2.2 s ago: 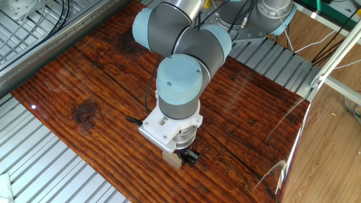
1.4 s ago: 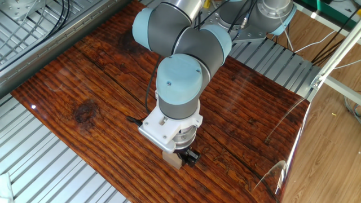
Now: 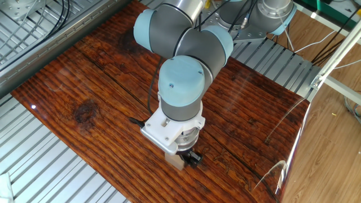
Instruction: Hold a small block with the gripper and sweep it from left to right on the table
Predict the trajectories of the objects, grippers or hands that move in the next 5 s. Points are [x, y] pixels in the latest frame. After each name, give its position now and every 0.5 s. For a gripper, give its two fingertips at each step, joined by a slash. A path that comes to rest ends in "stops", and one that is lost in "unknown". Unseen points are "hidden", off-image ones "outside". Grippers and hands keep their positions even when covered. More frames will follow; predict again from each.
small wooden block: [174, 160] [177, 161] [179, 163] [179, 163] [183, 166] [184, 168] [185, 169] [187, 170] [191, 172] [193, 173] [195, 175]
gripper: [180, 159]/[180, 158] [182, 161]/[182, 160] [184, 161]/[184, 160] [185, 162]/[184, 162] [189, 164]/[188, 164] [190, 166]/[190, 166] [192, 166]/[191, 165] [193, 167]/[193, 167] [198, 169]/[198, 169] [199, 171]/[199, 170] [203, 173]/[202, 172]

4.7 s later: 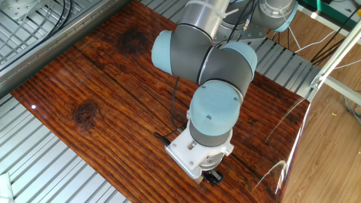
small wooden block: [193, 173] [196, 176] [202, 180] [211, 185] [214, 186] [212, 185] [197, 181] [184, 170] [177, 163] [178, 160] [178, 159]
gripper: [200, 171]/[200, 171] [203, 174]/[203, 173] [210, 177]/[210, 177] [215, 182]/[214, 181] [221, 181]/[221, 181] [218, 181]/[217, 180] [201, 177]/[201, 177] [185, 166]/[185, 166] [181, 159]/[181, 159] stops

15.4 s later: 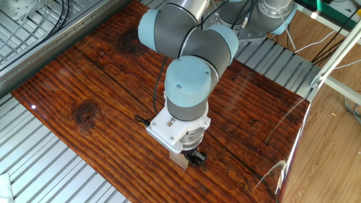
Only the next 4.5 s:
gripper: [184, 157]/[184, 157] [185, 158]/[185, 158] [187, 160]/[187, 160] [192, 162]/[192, 161] [192, 162]/[191, 162] [189, 161]/[189, 161] [189, 162]/[183, 157] [194, 168]/[170, 152] [191, 166]/[166, 151] [188, 170]/[175, 162]

